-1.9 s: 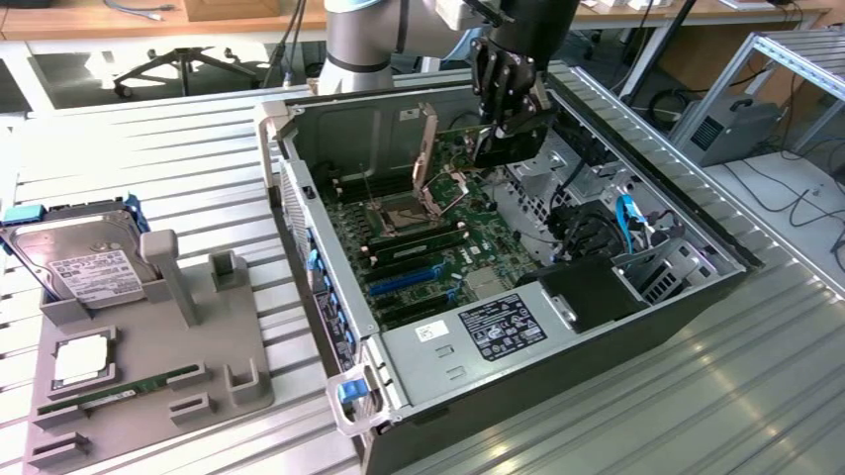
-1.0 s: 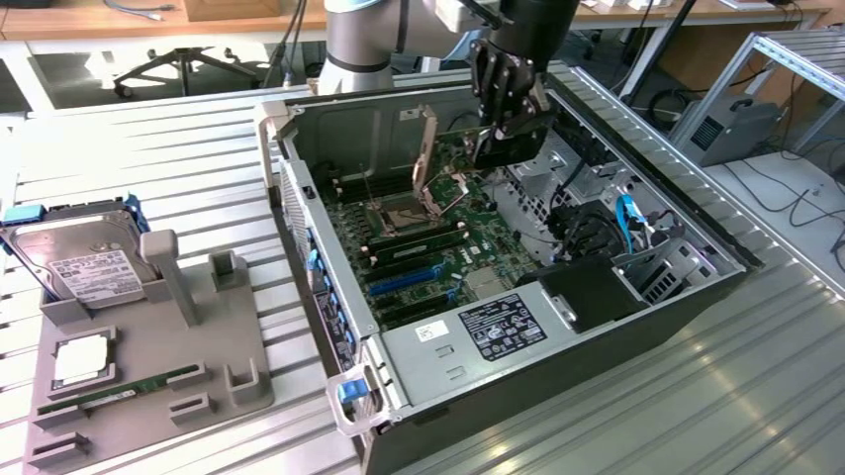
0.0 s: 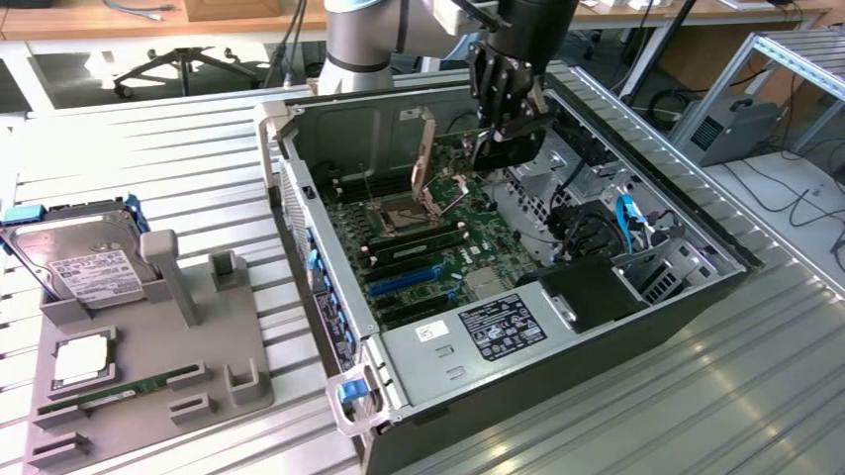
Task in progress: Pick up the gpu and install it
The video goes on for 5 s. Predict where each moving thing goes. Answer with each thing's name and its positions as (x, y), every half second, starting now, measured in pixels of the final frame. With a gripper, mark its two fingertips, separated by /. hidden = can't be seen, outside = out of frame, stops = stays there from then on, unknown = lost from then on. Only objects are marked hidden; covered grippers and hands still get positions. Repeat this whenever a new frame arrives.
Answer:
black graphics card with metal bracket: (481, 148) (480, 149) (479, 151) (477, 152) (476, 153) (475, 155) (473, 157) stops

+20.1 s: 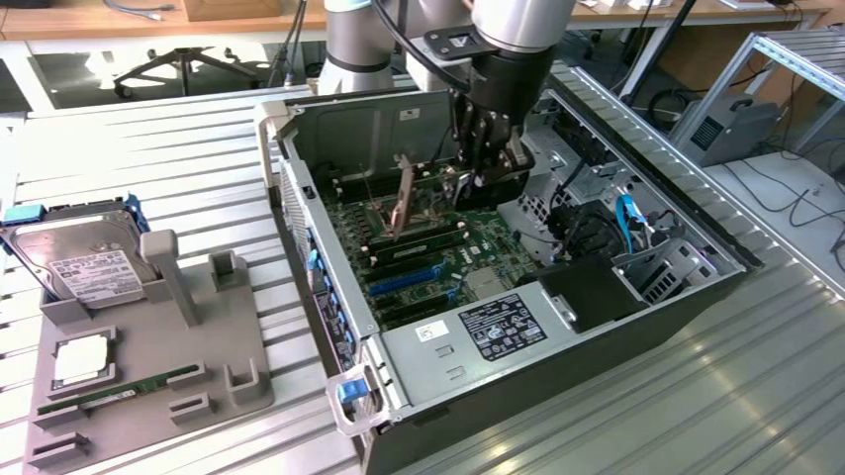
black graphics card with metal bracket: (459, 191) (459, 193) (458, 194) (457, 195) (453, 201) (449, 206) (445, 211) stops
gripper: (466, 181)/(473, 191) (465, 182)/(472, 192) (465, 183)/(471, 194) (464, 184)/(471, 194) (462, 187)/(469, 197) (458, 193)/(464, 204) (453, 199)/(460, 210) stops

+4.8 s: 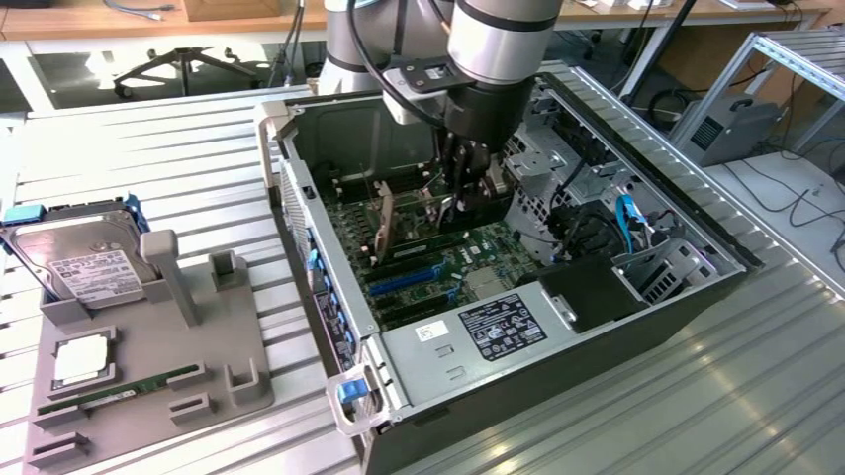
black graphics card with metal bracket: (441, 215) (441, 216) (441, 217) (440, 218) (439, 219) (438, 220) (437, 221) (436, 222) (435, 224) stops

